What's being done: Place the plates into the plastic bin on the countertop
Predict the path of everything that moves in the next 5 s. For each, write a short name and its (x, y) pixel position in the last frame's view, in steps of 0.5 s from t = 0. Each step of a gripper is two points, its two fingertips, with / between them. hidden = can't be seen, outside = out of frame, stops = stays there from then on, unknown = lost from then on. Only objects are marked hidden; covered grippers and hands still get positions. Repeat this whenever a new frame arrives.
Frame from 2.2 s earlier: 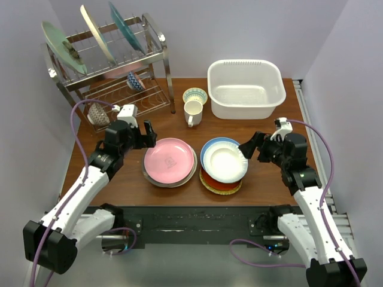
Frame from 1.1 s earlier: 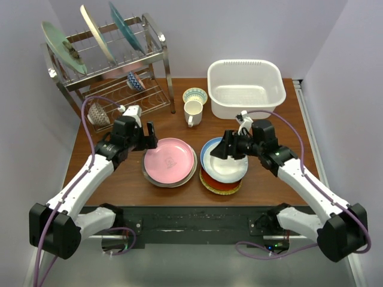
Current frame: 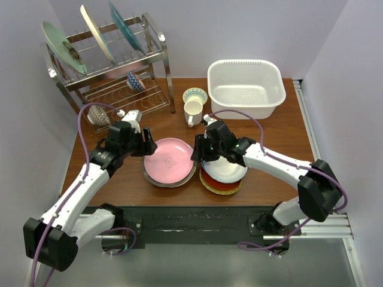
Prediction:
pink plate: (169, 160) (169, 162) (169, 163) (171, 163) (174, 162) (180, 159) (189, 149) (191, 137) (195, 124) (205, 109) (216, 96)
robot's left gripper: (143, 146)/(156, 146) (143, 148)/(156, 147) (143, 148)/(157, 148) (141, 147)/(155, 147) (138, 147)/(153, 147) (131, 146)/(149, 144) (132, 147)/(151, 146) (133, 148)/(152, 147) stops
robot's right gripper: (192, 158)/(200, 157) (191, 158)/(198, 157) (192, 157)/(192, 157) (194, 155)/(194, 155) (197, 153)/(197, 153) (203, 151)/(203, 151) (215, 144)/(215, 144) (215, 135)/(215, 135) (216, 118)/(216, 118) (230, 107)/(230, 107) (240, 98)/(240, 98)

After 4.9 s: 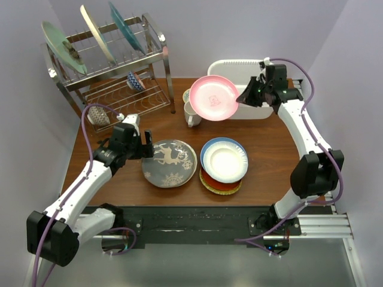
pink plate: (214, 97) (225, 89) (233, 86) (237, 81) (239, 84) (238, 90) (236, 96) stops
robot's right gripper: (238, 100)/(238, 100) (247, 95)/(247, 95) (253, 93)/(253, 93) (257, 89)/(257, 89) (257, 93)/(257, 93) (257, 94)/(257, 94) (254, 91)/(257, 94) (252, 89)/(259, 95) (254, 74)/(265, 83) (230, 70)/(246, 76) (220, 99)/(236, 102)

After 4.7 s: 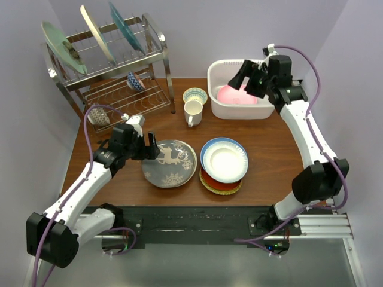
robot's right gripper: (229, 83)/(245, 89) (206, 122)/(222, 123) (192, 160)/(207, 159) (186, 156)/(198, 156) (185, 157)/(195, 156) (186, 158)/(193, 158) (186, 159)/(192, 159) (189, 160)/(195, 159) (190, 159)/(198, 159) (191, 162)/(199, 162) (193, 164)/(195, 164)

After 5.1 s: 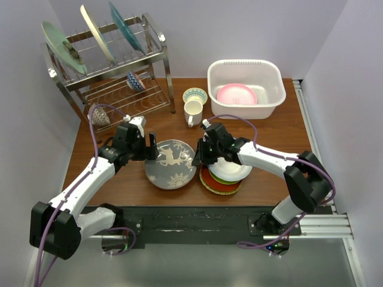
gray reindeer plate: (171, 164) (172, 164) (174, 164) (175, 164) (179, 163) (180, 163) (182, 162) (182, 162) (182, 164) (180, 164) (179, 165)
robot's left gripper: (140, 153)/(158, 153) (140, 153)/(158, 153) (139, 151)/(157, 151) (136, 149)/(154, 148) (135, 149)/(154, 148) (136, 149)/(155, 148) (148, 155)/(162, 155) (158, 160)/(168, 161) (160, 160)/(165, 160) stops
robot's right gripper: (193, 164)/(195, 164) (195, 161)/(196, 161) (197, 159)/(197, 159) (198, 159)/(198, 159) (201, 157)/(201, 157) (201, 154)/(201, 154) (205, 154)/(205, 155) (203, 155)/(204, 155) (200, 159)/(204, 160) (194, 160)/(197, 161) (194, 162)/(194, 162)

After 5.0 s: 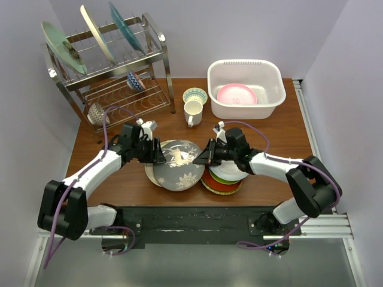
gray reindeer plate: (179, 165) (181, 165) (184, 156) (191, 137) (201, 114) (214, 93) (229, 86) (234, 79) (236, 78) (236, 85) (236, 90)
robot's left gripper: (157, 159)/(165, 160) (145, 148)/(163, 149) (140, 145)/(158, 146) stops
robot's right gripper: (194, 162)/(194, 162) (196, 162)/(196, 162) (199, 154)/(199, 154) (206, 136)/(206, 136) (217, 115)/(217, 115) (230, 94)/(230, 94) (243, 91)/(243, 91) (248, 84)/(249, 84) (249, 83)/(250, 83) (248, 89)/(248, 90) (248, 95)/(248, 95)

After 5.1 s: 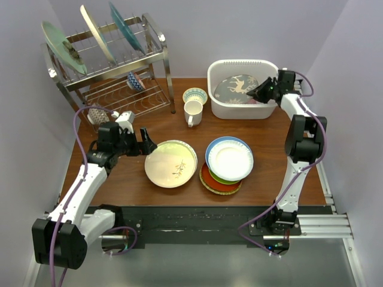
white deep plate: (231, 160) (231, 160) (231, 160) (231, 160) (231, 160) (231, 160) (231, 160) (231, 160) (232, 160) (236, 156) (237, 150)
robot's left gripper: (139, 146)/(156, 146) (138, 146)/(156, 145) (138, 146)/(156, 145) (138, 146)/(155, 145) (138, 146)/(155, 145) (138, 147)/(155, 146) (137, 148)/(154, 147) (137, 156)/(154, 154) stops
robot's right gripper: (248, 94)/(248, 94) (245, 96)/(247, 98) (243, 94)/(249, 101) (254, 79)/(263, 88) (251, 75)/(261, 83) (230, 91)/(242, 97) (203, 124)/(214, 127) (193, 144)/(202, 145) (192, 156)/(200, 156) (193, 159)/(199, 159) (190, 162)/(196, 161)

